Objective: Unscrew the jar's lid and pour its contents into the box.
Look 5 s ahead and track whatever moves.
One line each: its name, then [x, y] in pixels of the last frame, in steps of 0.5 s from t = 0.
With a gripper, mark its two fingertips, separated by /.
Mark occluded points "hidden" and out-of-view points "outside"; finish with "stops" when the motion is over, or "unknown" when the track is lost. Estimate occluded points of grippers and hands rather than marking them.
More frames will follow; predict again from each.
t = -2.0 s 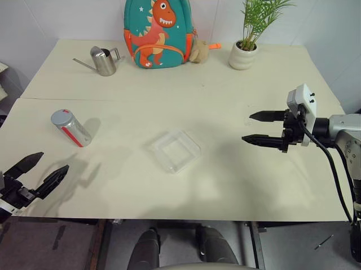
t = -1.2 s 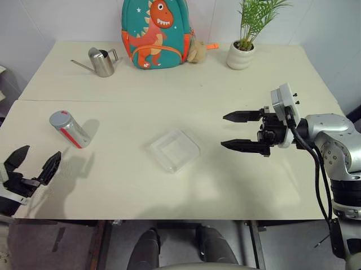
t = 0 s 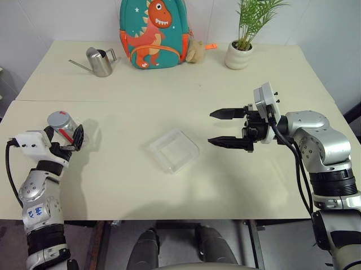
silver jar with red stripe: [69, 131] [73, 130] [98, 122] [144, 118] [162, 124] [163, 124] [164, 125] [168, 132] [170, 138] stops
gray lid with red arrow: [58, 119] [63, 118] [90, 109] [140, 103] [159, 107] [161, 107] [162, 107] [167, 116] [170, 123] stops
left gripper: [53, 125]/[81, 124] [59, 124]/[81, 123] [89, 113]/[108, 118] [142, 106]/[154, 118] [160, 112]/[169, 126] [162, 111]/[170, 126] [162, 111]/[171, 127] [168, 119]/[175, 137] [170, 124]/[178, 145] stops
right gripper: [209, 115]/[208, 140] [210, 111]/[208, 137] [202, 95]/[194, 122] [182, 82]/[163, 108] [173, 86]/[149, 109] [167, 91]/[146, 115] [164, 94]/[148, 112] [165, 102]/[155, 124] [165, 108]/[160, 133] [160, 105]/[153, 136] [156, 101]/[147, 133]

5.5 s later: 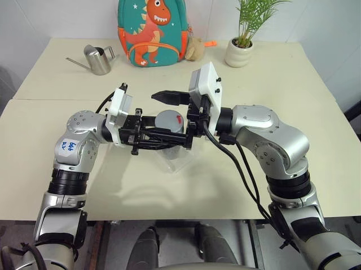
silver jar with red stripe: [170, 137] [166, 137] [162, 136] [164, 136] [167, 138] [167, 139] [167, 139] [166, 138] stops
gray lid with red arrow: [169, 121] [165, 122] [161, 121] [162, 121] [166, 123] stops
right gripper: [151, 96]/[140, 130] [163, 99]/[154, 133] [182, 101]/[171, 134] [167, 94]/[157, 129] [148, 102]/[138, 135] [150, 101]/[139, 134] [158, 101]/[148, 133] [168, 102]/[157, 134] [169, 106]/[159, 139] [169, 106]/[159, 138] [166, 101]/[157, 135]

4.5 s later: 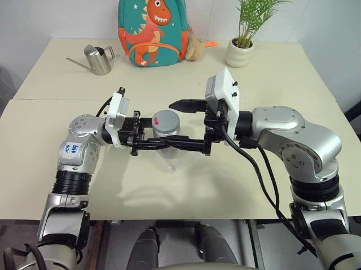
silver jar with red stripe: [167, 137] [168, 136] [168, 137] [168, 137] [168, 137] [168, 137] [167, 136] [167, 133] [165, 141] [133, 113] [133, 101]
gray lid with red arrow: [166, 121] [167, 122] [167, 122] [167, 122] [166, 123] [166, 124] [166, 121] [166, 117] [185, 79] [234, 122] [241, 141]
left gripper: [168, 124]/[175, 143] [169, 123]/[176, 143] [169, 123]/[176, 143] [169, 123]/[176, 143] [169, 124]/[175, 143] [169, 124]/[175, 144] [168, 122]/[176, 142] [168, 119]/[176, 138] [168, 130]/[173, 147] [132, 101]/[143, 116] [133, 90]/[144, 105]
right gripper: [169, 106]/[159, 138] [166, 101]/[157, 135] [163, 101]/[154, 134] [161, 106]/[154, 133] [160, 107]/[154, 133] [160, 109]/[153, 132] [160, 107]/[154, 130] [160, 103]/[154, 126] [180, 63]/[171, 88] [235, 112]/[224, 124] [246, 135]/[236, 147]

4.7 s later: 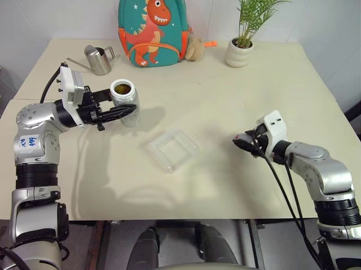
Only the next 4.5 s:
silver jar with red stripe: [126, 103] [138, 100] [150, 96] [178, 114] [183, 111] [182, 110] [162, 106] [142, 102] [138, 117] [136, 123]
left gripper: [124, 92]/[136, 106] [138, 88]/[148, 105] [152, 85]/[160, 103] [183, 119]/[189, 109] [190, 119]/[195, 117] [188, 120]/[192, 120] [161, 108]/[172, 110] [134, 95]/[151, 100] [129, 105]/[150, 115] [128, 113]/[150, 129]
right gripper: [244, 132]/[232, 140] [248, 136]/[239, 152] [252, 141]/[245, 165] [253, 136]/[243, 160] [248, 134]/[237, 156] [241, 129]/[231, 151] [240, 126]/[231, 149] [239, 123]/[232, 147] stops

